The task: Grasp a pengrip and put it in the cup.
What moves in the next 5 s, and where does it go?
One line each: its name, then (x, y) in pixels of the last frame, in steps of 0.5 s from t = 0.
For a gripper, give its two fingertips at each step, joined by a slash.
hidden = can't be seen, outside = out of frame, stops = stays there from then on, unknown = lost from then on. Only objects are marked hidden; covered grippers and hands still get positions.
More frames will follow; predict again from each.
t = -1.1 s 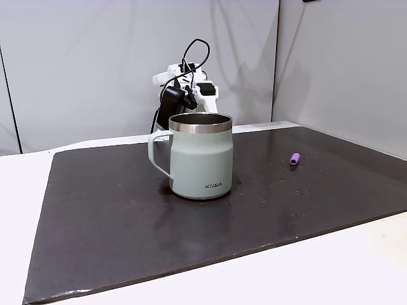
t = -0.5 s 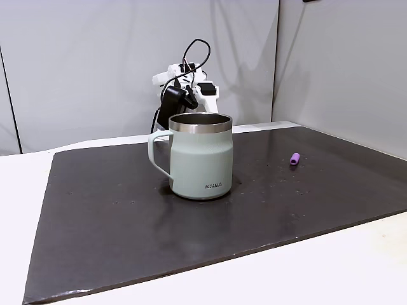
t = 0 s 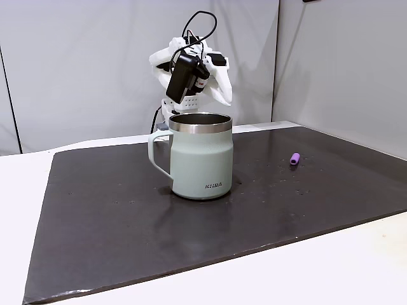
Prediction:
purple pen grip: (295, 159) (295, 159) (295, 159) (295, 159) (295, 159) (295, 159) (293, 158) (291, 158) (282, 128) (227, 94) hidden
white robot gripper: (227, 105)/(230, 105) (248, 113)/(251, 113) (272, 125)/(275, 124) (282, 135)/(284, 134) (285, 146)/(291, 146) (287, 151)/(302, 152) (287, 155)/(298, 155) (287, 159)/(295, 158) (278, 129)/(286, 128) (224, 96)/(233, 95) (194, 86)/(209, 80)

